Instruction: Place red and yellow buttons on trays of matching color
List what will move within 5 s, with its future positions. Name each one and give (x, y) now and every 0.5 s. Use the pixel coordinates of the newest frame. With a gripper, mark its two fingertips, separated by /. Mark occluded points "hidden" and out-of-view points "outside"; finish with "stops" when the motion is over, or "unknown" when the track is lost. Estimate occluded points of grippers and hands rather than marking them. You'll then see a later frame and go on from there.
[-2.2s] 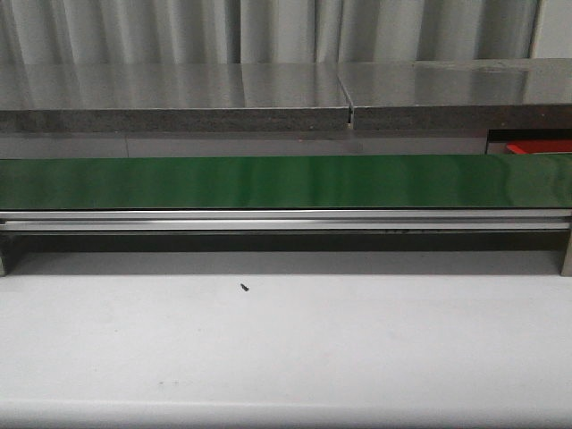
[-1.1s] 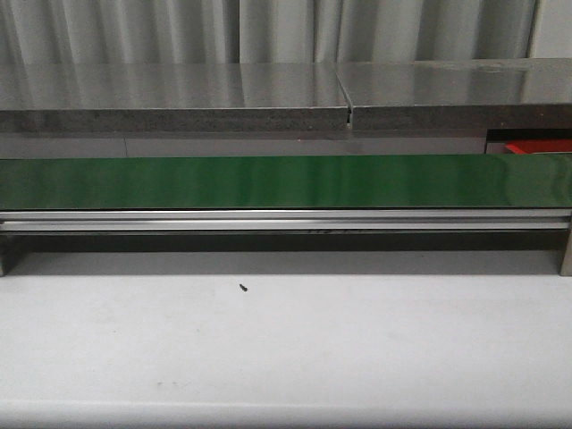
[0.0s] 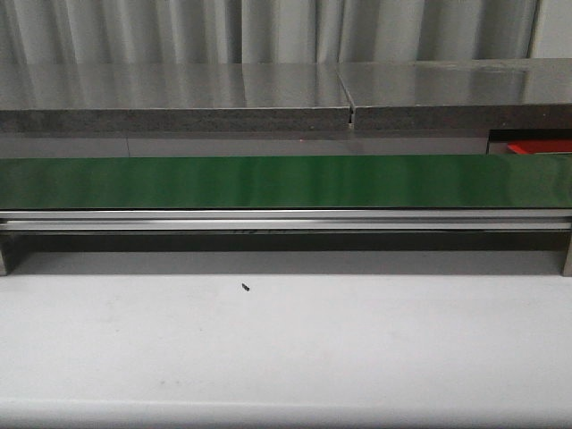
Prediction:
red push button: hidden hidden hidden (0, 134) (0, 147) (5, 149) (29, 149) (58, 149) (90, 148) (124, 148) (158, 148)

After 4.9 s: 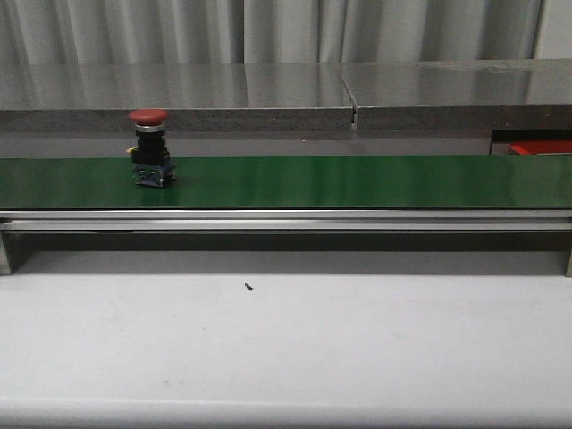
red push button: (151, 148) (185, 148) (216, 148) (249, 148) (281, 148) (313, 147) (345, 147) (376, 147) (408, 147) (443, 147) (477, 146)
yellow push button: hidden hidden (0, 73) (3, 106) (7, 140) (25, 153) (55, 153) (85, 153) (116, 153) (150, 152) (182, 152)
robot's right gripper: outside outside outside outside outside outside outside outside outside outside (487, 123)/(541, 124)

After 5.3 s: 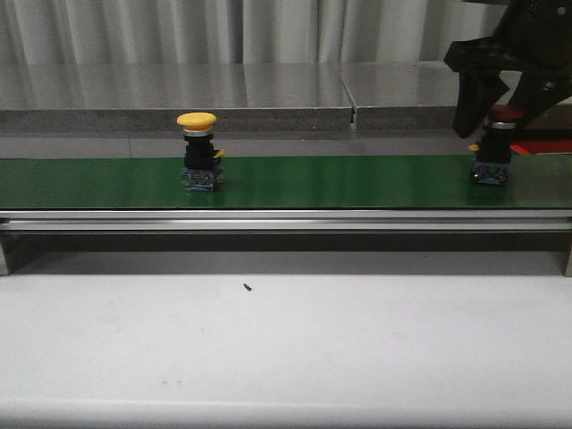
red push button: (496, 146) (568, 72) hidden hidden hidden hidden hidden hidden hidden hidden hidden
yellow push button: (200, 152) (231, 152) (264, 152) (297, 151) (329, 151) (358, 151) (390, 150) (414, 150) (451, 150) (488, 149) (523, 149)
robot's right gripper: (478, 133)/(518, 133) outside outside outside outside outside outside outside outside outside outside

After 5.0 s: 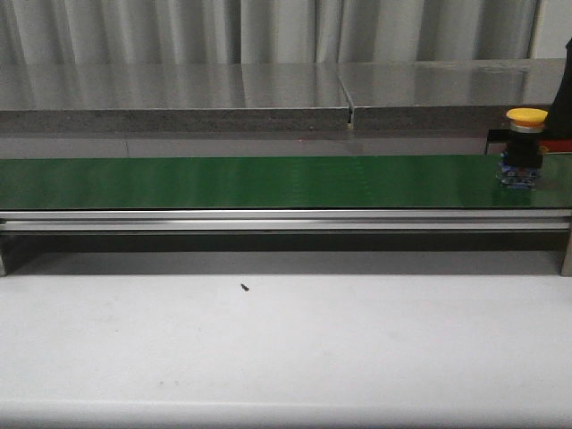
yellow push button: (523, 149) (550, 149) hidden hidden hidden hidden hidden hidden hidden hidden hidden
robot's right gripper: outside (539, 144)/outside outside outside outside outside outside outside outside outside outside

